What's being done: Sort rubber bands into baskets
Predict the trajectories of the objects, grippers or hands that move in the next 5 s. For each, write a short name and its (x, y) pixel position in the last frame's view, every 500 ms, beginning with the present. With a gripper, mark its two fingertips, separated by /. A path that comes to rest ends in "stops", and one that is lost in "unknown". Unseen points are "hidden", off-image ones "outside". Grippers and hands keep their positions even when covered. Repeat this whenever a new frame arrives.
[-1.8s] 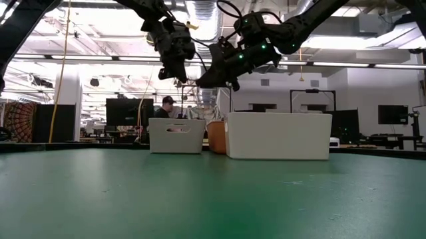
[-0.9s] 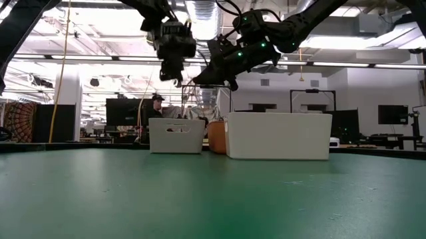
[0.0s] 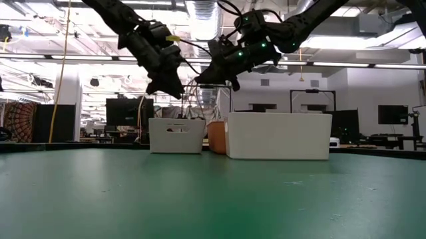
thin pinkish rubber band: (195, 99) (194, 98) (192, 96) (191, 94) (190, 92) (188, 92) (186, 90) (186, 87) (186, 86) (186, 87) (186, 90)
robot's left gripper: (181, 97)/(184, 93) (183, 106)/(186, 103) (189, 102)/(192, 99) (192, 100)/(193, 99) (192, 99)/(192, 99) (190, 94)/(190, 94) (190, 86)/(190, 86) (190, 87)/(190, 87) (189, 88)/(189, 88) (190, 85)/(190, 85) (194, 82)/(194, 82)
robot's right gripper: (198, 81)/(198, 82) (197, 81)/(198, 81) (196, 78)/(196, 79) (195, 76)/(196, 77) (196, 80)/(198, 82) (201, 86)/(210, 97) (197, 77)/(205, 88) (192, 70)/(199, 81) (188, 64)/(193, 72) (188, 65)/(194, 73) (192, 73)/(196, 76)

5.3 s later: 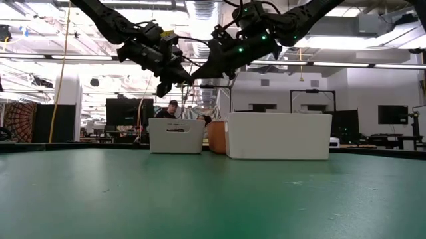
robot's left gripper: (194, 82)/(194, 82) (194, 82)/(194, 82) (193, 82)/(193, 82) (192, 83)/(192, 83) (179, 103)/(183, 95) (174, 106)/(178, 96) (171, 123)/(177, 118) (180, 135)/(183, 132) (188, 133)/(190, 132) (190, 143)/(193, 143) (177, 143)/(177, 142)
robot's right gripper: (194, 76)/(194, 77) (196, 78)/(198, 79) (191, 68)/(195, 71) (194, 71)/(194, 71) (197, 74)/(197, 74) (218, 81)/(218, 81) (223, 103)/(227, 105) (231, 77)/(240, 85) (232, 67)/(240, 75) (236, 57)/(244, 66) (237, 57)/(245, 66)

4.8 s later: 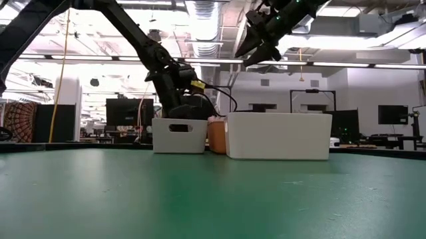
small white basket with handle slot: (180, 135) (174, 135) (170, 135) (170, 135) (170, 135) (168, 135) (166, 135) stops
orange rubber band: hidden hidden hidden hidden hidden hidden hidden hidden (185, 104) (206, 87) (228, 74)
robot's left gripper: (186, 142)/(187, 142) (162, 144)/(161, 143) (178, 135)/(177, 133) (172, 139)/(172, 137) (162, 138)/(161, 139) (169, 140)/(168, 141) (165, 147)/(163, 148) (168, 131)/(168, 131) (180, 101)/(180, 101) (207, 82)/(208, 82) (226, 70)/(226, 70)
robot's right gripper: (237, 57)/(245, 66) (237, 57)/(245, 66) (237, 57)/(245, 66) (237, 56)/(245, 66) (237, 56)/(245, 66) (234, 54)/(242, 64) (233, 53)/(241, 63) (234, 54)/(242, 63) (234, 52)/(241, 62) (222, 59)/(229, 70) (226, 62)/(232, 74)

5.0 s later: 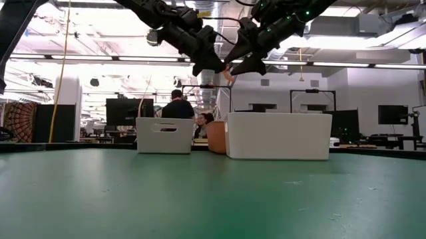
orange rubber band: (228, 74) (241, 65) (247, 58) (269, 62) (291, 66) (306, 70) (310, 74) (314, 77) (314, 73) (312, 63) (310, 54)
robot's left gripper: (226, 70)/(226, 70) (239, 55)/(239, 55) (246, 43)/(246, 43) (263, 40)/(263, 39) (272, 59)/(272, 59) (261, 75)/(261, 74) (251, 103)/(251, 102) (269, 83)/(269, 83) (266, 82)/(266, 82) (272, 95)/(272, 95) (281, 98)/(281, 98)
robot's right gripper: (226, 62)/(232, 74) (235, 58)/(241, 69) (238, 52)/(241, 59) (270, 48)/(270, 51) (292, 62)/(292, 65) (297, 70)/(297, 72) (295, 77)/(295, 78) (306, 80)/(306, 81) (308, 64)/(309, 66) (302, 54)/(302, 57) (303, 49)/(304, 52)

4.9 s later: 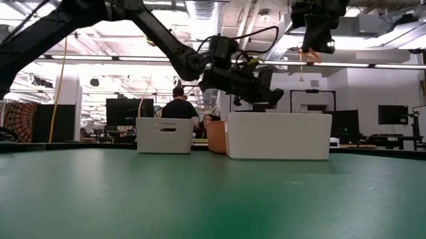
orange rubber band: (310, 56) (310, 45) (308, 44) (284, 76) (272, 106) hidden hidden hidden hidden hidden hidden
robot's left gripper: (278, 98)/(278, 98) (287, 109)/(290, 108) (279, 101)/(286, 94) (235, 101)/(238, 99) (215, 98)/(217, 96) (183, 107)/(185, 106) (172, 128)/(174, 127) (177, 135)/(178, 135) (181, 138)/(182, 138) (179, 142)/(180, 142) (179, 135)/(178, 135)
robot's right gripper: (303, 51)/(303, 54) (304, 41)/(304, 44) (301, 40)/(302, 43) (273, 68)/(273, 70) (268, 108)/(269, 111) (264, 104)/(270, 115) (250, 82)/(256, 95) (245, 65)/(252, 79) stops

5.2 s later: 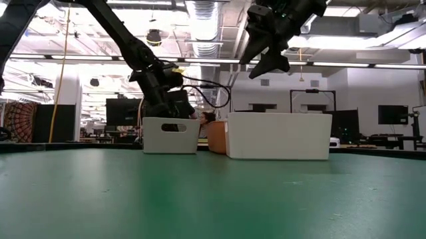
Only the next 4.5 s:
robot's left gripper: (178, 138)/(177, 139) (174, 149)/(173, 150) (173, 155)/(173, 155) (173, 129)/(173, 129) (173, 99)/(173, 99) (159, 106)/(159, 106) (159, 135)/(159, 134) (161, 136)/(161, 135) (162, 128)/(163, 128) (171, 137)/(171, 137)
robot's right gripper: (242, 65)/(251, 78) (238, 61)/(246, 75) (237, 60)/(246, 74) (237, 60)/(246, 74) (237, 59)/(245, 74) (232, 55)/(240, 69) stops

